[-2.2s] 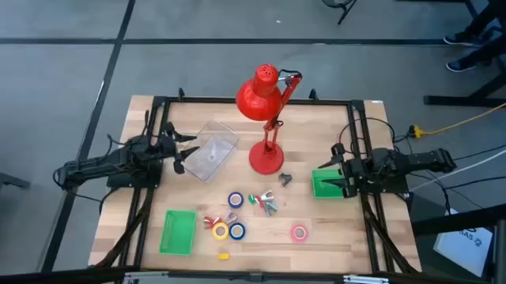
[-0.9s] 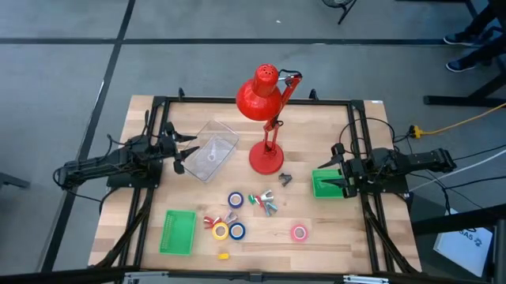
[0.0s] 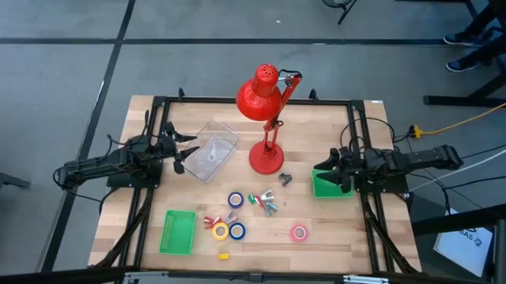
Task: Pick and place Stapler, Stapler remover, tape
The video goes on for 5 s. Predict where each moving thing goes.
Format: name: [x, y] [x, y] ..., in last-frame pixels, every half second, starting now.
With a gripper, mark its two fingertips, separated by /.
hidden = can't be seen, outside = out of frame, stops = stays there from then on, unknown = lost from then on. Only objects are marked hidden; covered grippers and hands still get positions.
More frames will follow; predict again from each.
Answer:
robot's right gripper: [316, 176]/[314, 168] [305, 172]/[305, 160] [288, 183]/[287, 171] [290, 190]/[287, 178] [290, 194]/[286, 184] [290, 191]/[287, 184] [290, 187]/[288, 183] [293, 185]/[291, 179] [292, 186]/[291, 184] stops

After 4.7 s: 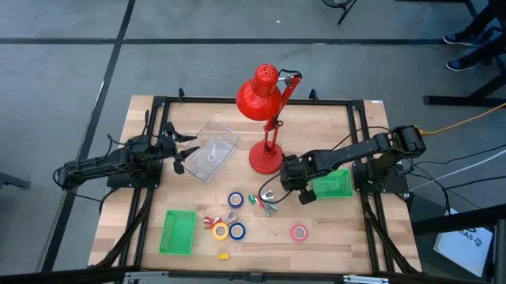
black staple remover: hidden hidden [305, 174] [318, 171] [323, 176] [324, 181] hidden [322, 186] hidden hidden hidden
robot's right gripper: [291, 186]/[290, 186] [295, 184]/[295, 184] [310, 178]/[310, 178] [325, 176]/[325, 176] [329, 180]/[329, 180] [327, 184]/[327, 184] [325, 186]/[326, 184] [319, 186]/[319, 181] [304, 192]/[302, 184] [289, 206]/[288, 198] [281, 208]/[282, 202]

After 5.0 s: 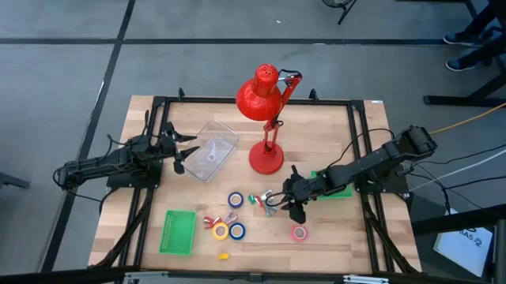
light blue staple remover: [270, 208] [270, 208] [270, 208] [270, 208] [270, 207] [271, 207] [272, 206] [280, 199] [301, 193] [319, 187] [324, 186]
robot's right gripper: [281, 208]/[282, 202] [278, 211]/[278, 203] [275, 209]/[275, 202] [274, 204]/[274, 201] [273, 202]/[273, 201] [273, 202]/[273, 202] [277, 202]/[277, 202] [284, 193]/[284, 193] [306, 188]/[306, 188] [329, 177]/[329, 177] [333, 173]/[333, 173]

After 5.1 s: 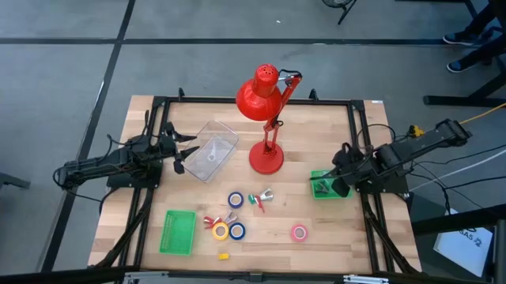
robot's right gripper: [332, 174]/[332, 174] [326, 181]/[326, 181] [324, 185]/[326, 181] [314, 183]/[316, 179] [287, 191]/[286, 185] [263, 217]/[261, 211] [249, 221]/[246, 214] [246, 214]/[244, 208] [270, 204]/[268, 199] [270, 202]/[269, 200] [275, 200]/[275, 200]

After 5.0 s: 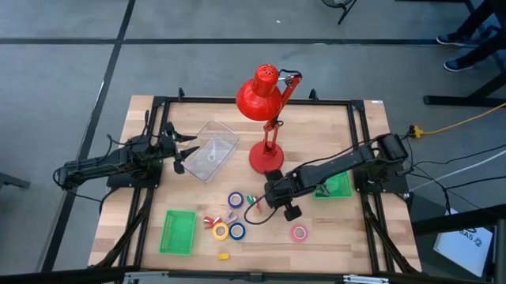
silver-grey staple remover: hidden [274, 194] [293, 190] [313, 186] [322, 184] [323, 184] hidden hidden hidden hidden hidden
robot's right gripper: [275, 200]/[275, 200] [279, 197]/[279, 197] [294, 185]/[294, 185] [318, 182]/[318, 182] [327, 185]/[327, 185] [327, 187]/[328, 185] [322, 195]/[323, 191] [310, 199]/[310, 195] [302, 197]/[301, 193] [281, 202]/[280, 197] [255, 212]/[253, 207]

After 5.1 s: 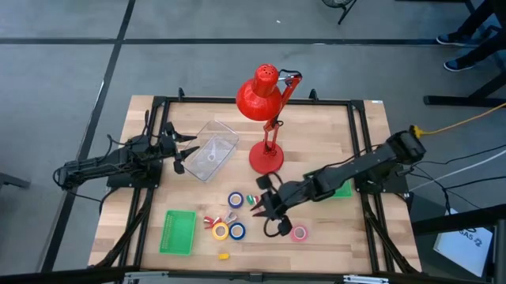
robot's left gripper: [198, 138]/[200, 146] [198, 138]/[200, 146] [198, 138]/[200, 146] [198, 138]/[200, 146] [198, 138]/[200, 146] [196, 137]/[195, 143] [189, 151]/[183, 158] [206, 150]/[202, 158] [223, 149]/[217, 159] [232, 165]/[229, 172] [232, 200]/[231, 204]
robot's right gripper: [253, 214]/[251, 210] [254, 214]/[251, 210] [246, 214]/[243, 210] [249, 213]/[247, 209] [254, 191]/[253, 187] [258, 194]/[259, 191] [268, 200]/[269, 200] [282, 193]/[282, 193] [295, 178]/[295, 178] [298, 181]/[298, 181] [302, 189]/[301, 188]

